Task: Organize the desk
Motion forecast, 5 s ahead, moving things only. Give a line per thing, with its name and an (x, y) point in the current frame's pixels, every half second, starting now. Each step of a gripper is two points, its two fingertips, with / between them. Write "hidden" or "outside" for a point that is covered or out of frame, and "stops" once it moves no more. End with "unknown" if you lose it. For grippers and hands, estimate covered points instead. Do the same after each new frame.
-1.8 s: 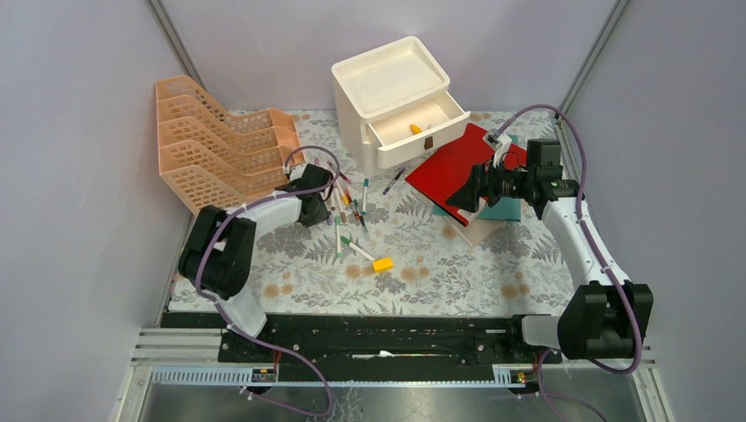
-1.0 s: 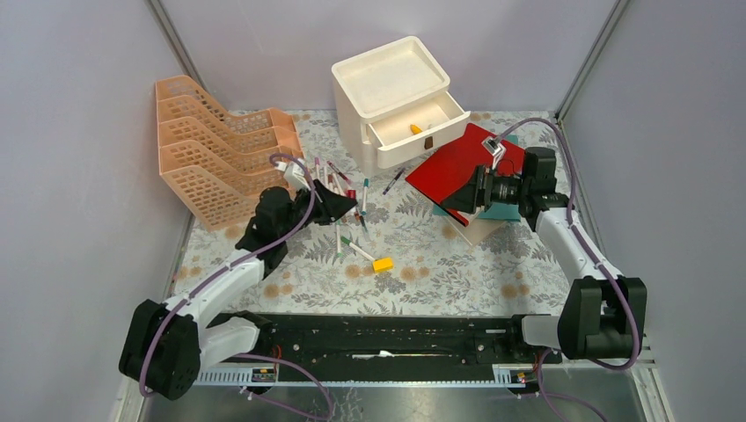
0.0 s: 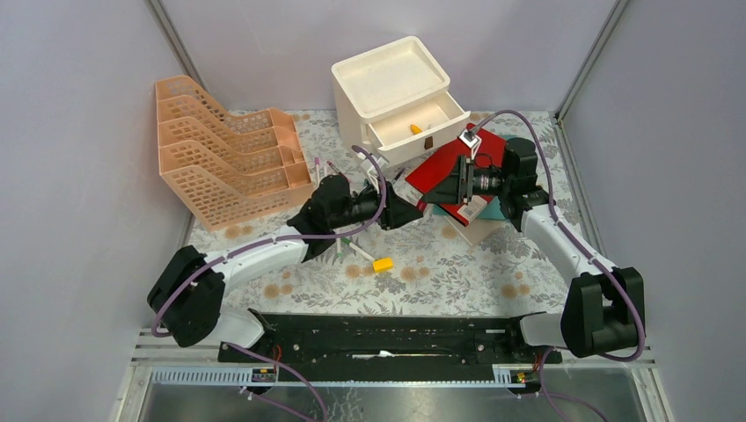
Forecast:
small red and white stick: (421, 205) (421, 204) (419, 189) (422, 142) hidden hidden (423, 127) (423, 127) hidden (423, 127) (423, 127)
robot's left gripper: (420, 210)/(423, 212) (422, 208)/(425, 210) (395, 196)/(412, 209) (344, 193)/(368, 197) (331, 198)/(356, 199) (329, 199)/(354, 200) (336, 202)/(361, 202) (362, 186)/(384, 187) (405, 177)/(418, 182) (426, 174)/(426, 174) (415, 169)/(415, 169)
robot's right gripper: (421, 198)/(423, 198) (419, 201)/(419, 201) (419, 197)/(419, 197) (425, 132)/(425, 132) (426, 103)/(429, 101) (414, 115)/(434, 101) (434, 143)/(452, 126) (448, 190)/(467, 184) (468, 202)/(489, 202) (468, 198)/(489, 199) (464, 201)/(482, 205)

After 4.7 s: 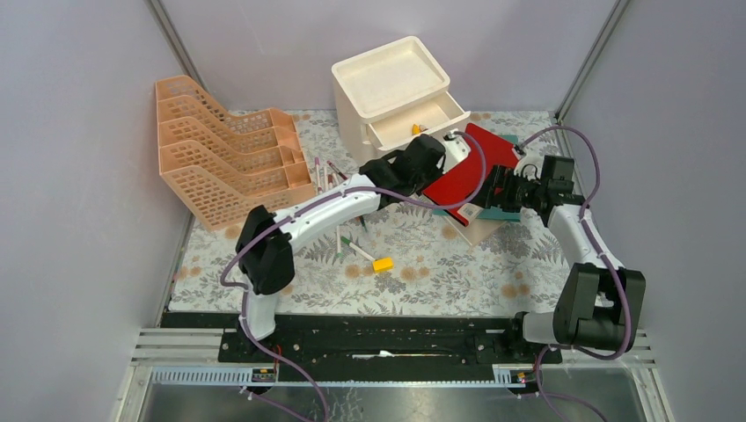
cream drawer cabinet: (394, 105) (394, 105) (387, 103) (383, 100) (376, 98) (375, 98) (375, 98) (376, 101) (376, 103) (378, 108) (378, 110)
small red and white stick: (423, 127) (423, 127) (408, 122) hidden hidden hidden hidden hidden hidden hidden hidden
robot's left gripper: (421, 172)/(421, 172) (411, 161)/(411, 161) (406, 143)/(412, 152) (386, 121)/(398, 127) (365, 110)/(383, 111) (322, 106)/(350, 105) (310, 89)/(330, 72) (326, 91)/(334, 85) (330, 98)/(336, 94) (329, 114)/(346, 103) (303, 118)/(331, 104)
robot's right gripper: (466, 198)/(486, 201) (464, 199)/(482, 203) (463, 197)/(481, 200) (463, 198)/(480, 201) (463, 197)/(480, 201) (465, 182)/(481, 183) (448, 115)/(464, 112) (444, 145)/(460, 146) (447, 150)/(463, 152) (456, 165)/(472, 167) (458, 183)/(474, 187)

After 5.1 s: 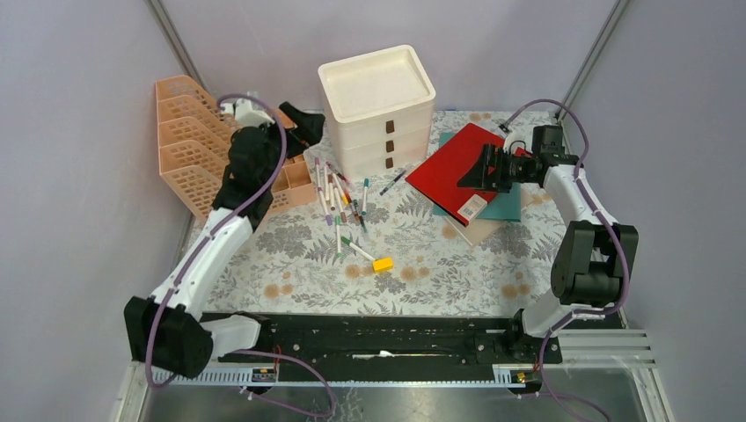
red folder: (469, 173) (469, 173) (469, 173) (469, 173) (469, 173) (469, 173) (469, 173) (466, 173) (465, 176) (467, 183) (470, 189)
robot's left gripper: (297, 129)/(323, 115) (315, 173)/(333, 160) (341, 186)/(355, 171) (369, 200)/(386, 187) (371, 198)/(389, 186) (369, 195)/(388, 185) (367, 193)/(386, 182) (366, 192)/(385, 181) (366, 192)/(385, 181) (381, 193)/(401, 188) (390, 189)/(410, 188)
robot's right gripper: (458, 184)/(475, 187) (466, 194)/(482, 200) (491, 188)/(507, 199) (496, 185)/(511, 197) (512, 155)/(531, 169) (520, 145)/(535, 163) (516, 146)/(526, 160) (515, 146)/(521, 156) (514, 155)/(517, 159) (525, 156)/(527, 161) (525, 166)/(527, 171)

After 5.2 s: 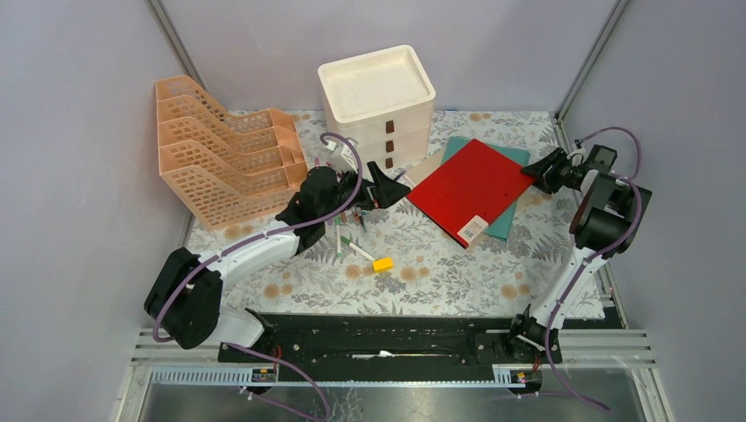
red folder: (471, 192) (476, 192) (482, 191) (487, 190) (480, 193) (470, 190) (456, 188) (422, 189) (394, 179) (386, 169) (386, 167)
robot's left gripper: (390, 189)/(410, 188) (392, 191)/(412, 191) (405, 197)/(427, 205) (481, 196)/(500, 227) (490, 191)/(509, 219) (482, 194)/(485, 199) (446, 193)/(451, 199) (403, 186)/(409, 192) (374, 172)/(380, 175) (360, 165)/(362, 169) (354, 160)/(355, 164)
robot's right gripper: (522, 171)/(527, 180) (520, 179)/(524, 187) (528, 180)/(532, 186) (544, 170)/(547, 174) (542, 175)/(545, 180) (533, 168)/(536, 172) (498, 159)/(500, 163) (502, 145)/(503, 146) (500, 146)/(500, 147) (442, 150)/(449, 137) (426, 167)/(425, 153)

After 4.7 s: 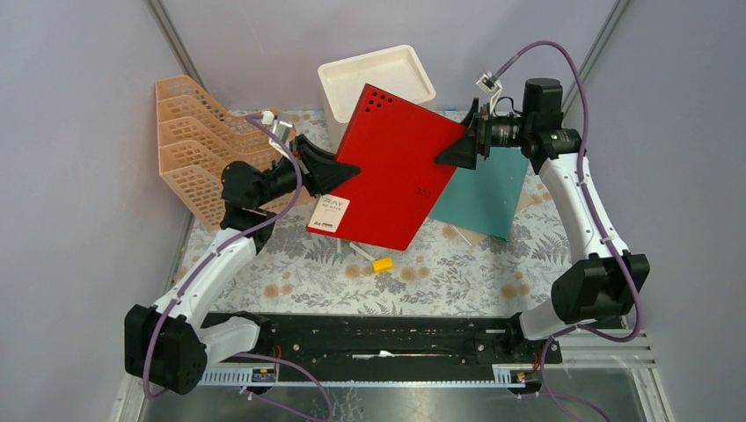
red folder: (387, 168) (385, 166) (381, 163) (374, 161) (373, 161) (360, 147) (346, 147) (319, 98) (278, 98) (276, 92) (256, 105)
robot's left gripper: (358, 162)/(360, 166) (353, 159)/(354, 163) (347, 157)/(349, 161) (338, 155)/(339, 158) (315, 138)/(330, 146) (262, 114)/(295, 121) (215, 97)/(252, 112) (178, 104)/(219, 117) (193, 120)/(228, 116) (189, 125)/(214, 99) (172, 155)/(201, 126)
robot's right gripper: (434, 159)/(437, 144) (425, 167)/(424, 153) (421, 161)/(420, 146) (417, 149)/(416, 147) (416, 140)/(416, 140) (405, 123)/(405, 123) (398, 119)/(398, 119) (364, 86)/(364, 86) (319, 98)/(319, 98) (314, 90)/(314, 90) (292, 110)/(292, 110)

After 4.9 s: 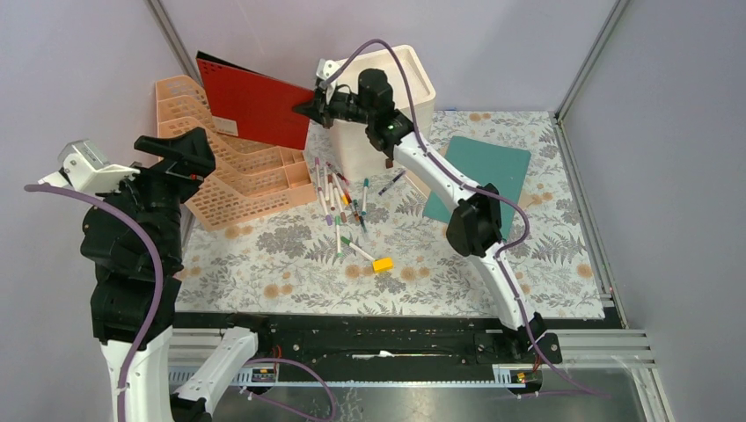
red folder: (256, 104) (256, 116) (260, 123) (252, 132) (241, 136) (231, 139) (237, 145) (218, 146) (217, 146) (217, 153) (217, 155)
robot's left gripper: (173, 154)/(201, 125) (172, 158)/(203, 130) (167, 168)/(198, 140) (161, 174)/(193, 146) (159, 175)/(191, 147) (156, 172)/(189, 144) (154, 172)/(187, 144) (156, 172)/(189, 145) (224, 165)/(253, 154) (313, 172)/(331, 165) (395, 203)/(422, 207)
robot's right gripper: (293, 106)/(293, 106) (290, 119)/(290, 119) (295, 133)/(295, 133) (289, 141)/(289, 141) (272, 137)/(272, 137) (263, 142)/(263, 142) (268, 163)/(267, 146) (264, 164)/(266, 132) (347, 160)/(343, 123) (449, 211)/(468, 193) (499, 209)/(522, 218)

